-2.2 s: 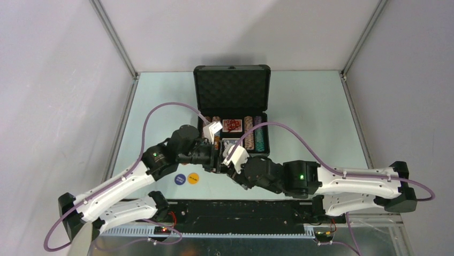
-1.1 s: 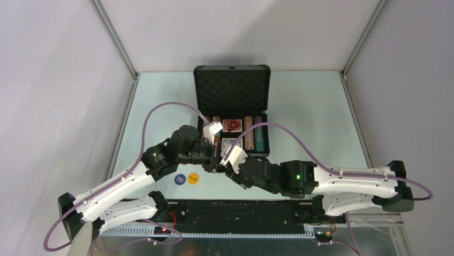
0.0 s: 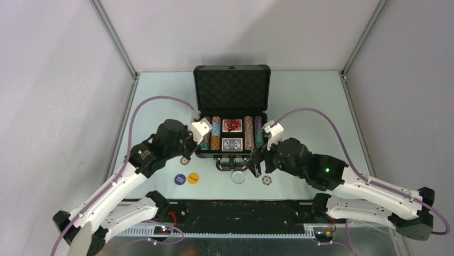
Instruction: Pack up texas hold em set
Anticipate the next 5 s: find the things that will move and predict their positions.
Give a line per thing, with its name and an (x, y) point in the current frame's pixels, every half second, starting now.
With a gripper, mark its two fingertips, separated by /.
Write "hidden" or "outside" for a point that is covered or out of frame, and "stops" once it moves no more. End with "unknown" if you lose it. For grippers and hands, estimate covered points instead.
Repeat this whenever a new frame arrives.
robot's left gripper: (199, 144)/(199, 144) (203, 146)/(203, 146) (204, 146)/(204, 146) (203, 148)/(203, 148) (203, 147)/(203, 147) (203, 144)/(204, 146) (204, 143)/(205, 147) (203, 135)/(206, 144) (189, 117)/(208, 128) (172, 123)/(195, 127) (164, 133)/(186, 133)
robot's right gripper: (245, 163)/(260, 153) (253, 165)/(268, 157) (260, 162)/(276, 157) (260, 164)/(276, 159) (260, 165)/(276, 159) (260, 166)/(276, 160) (260, 166)/(276, 161) (261, 164)/(277, 160) (262, 170)/(280, 169) (259, 177)/(277, 177) (259, 177)/(275, 177)

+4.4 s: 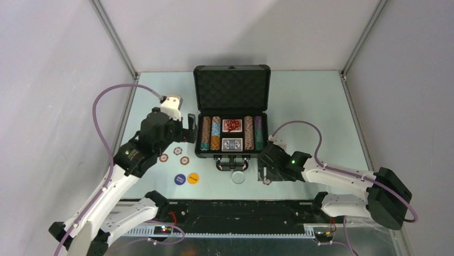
robot's left gripper: (174, 121)/(196, 126) (164, 133)/(186, 133) (167, 134)/(188, 134) (169, 134)/(191, 135) (184, 142)/(203, 145) (188, 144)/(207, 147) (189, 144)/(208, 147) (193, 148)/(210, 151) (196, 149)/(213, 152) stops
robot's right gripper: (260, 177)/(277, 177) (258, 178)/(275, 178) (260, 179)/(272, 179) (261, 180)/(269, 180) (263, 179)/(271, 178) (262, 180)/(275, 179) (263, 181)/(271, 181) stops

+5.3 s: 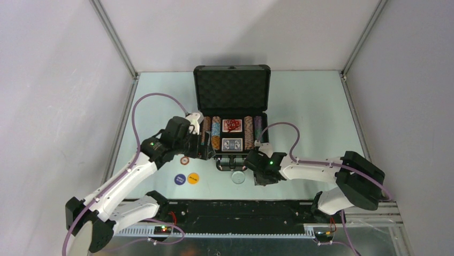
purple and white poker chip: hidden hidden hidden (279, 170) (279, 170) (279, 170) (265, 179) hidden hidden (231, 197) hidden
robot's left gripper: (198, 150)/(215, 153) (200, 151)/(217, 154) (204, 153)/(220, 155) (205, 153)/(221, 155) (205, 154)/(221, 156) (205, 154)/(221, 156) (205, 154)/(221, 156) (204, 156)/(221, 158) (204, 156)/(221, 158) (205, 158)/(221, 159) (201, 157)/(217, 157)
robot's right gripper: (259, 182)/(268, 181) (260, 182)/(267, 180) (255, 176)/(263, 174) (272, 166)/(286, 167) (275, 170)/(287, 171) (275, 167)/(284, 168) (261, 178)/(269, 177) (243, 190)/(250, 188) (245, 189)/(251, 187) (242, 188)/(251, 185) (227, 196)/(241, 191)

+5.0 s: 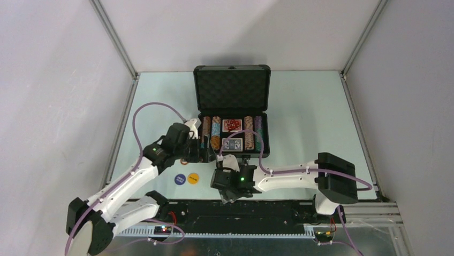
robot's left gripper: (200, 157)/(217, 157) (201, 157)/(217, 158) (202, 158)/(217, 158) (202, 158)/(217, 158) (202, 158)/(217, 158) (202, 158)/(218, 159) (203, 158)/(218, 159) (203, 158)/(218, 159) (203, 159)/(218, 159) (209, 162)/(222, 161) (209, 164)/(222, 163)
robot's right gripper: (226, 197)/(240, 191) (223, 201)/(238, 197) (225, 203)/(238, 200) (225, 199)/(239, 198) (226, 198)/(239, 197) (228, 199)/(239, 198) (229, 199)/(238, 199) (230, 199)/(237, 198) (230, 197)/(237, 196) (234, 197)/(241, 195) (229, 187)/(241, 186)

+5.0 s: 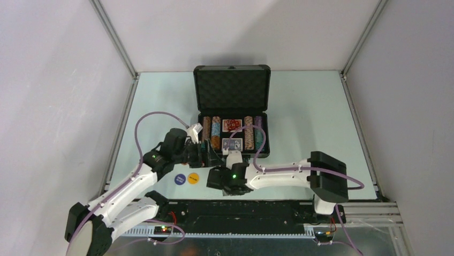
purple and white poker chip: hidden (236, 191) (236, 191) (236, 193) (236, 198) (236, 199) (236, 200) hidden hidden hidden hidden
robot's right gripper: (230, 189)/(242, 187) (228, 183)/(238, 181) (231, 185)/(240, 184) (231, 190)/(238, 189) (231, 193)/(239, 192) (232, 192)/(240, 191) (233, 194)/(239, 193) (230, 194)/(243, 192) (230, 198)/(243, 197) stops

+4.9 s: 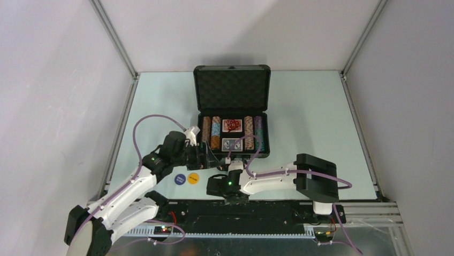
robot's left gripper: (207, 165)/(220, 164) (207, 165)/(220, 164) (211, 164)/(223, 164) (218, 169)/(228, 170) (223, 169)/(232, 171) (229, 174)/(233, 175) (233, 175)/(233, 175) (234, 173)/(234, 173) (238, 143)/(238, 143) (249, 144)/(249, 144) (254, 147)/(254, 147)
robot's right gripper: (233, 200)/(241, 199) (232, 198)/(241, 197) (230, 184)/(239, 181) (229, 177)/(237, 172) (227, 178)/(235, 172) (228, 179)/(236, 173) (229, 178)/(236, 172) (228, 179)/(240, 169) (268, 153)/(283, 154) (282, 158)/(296, 162) (282, 160)/(295, 164)

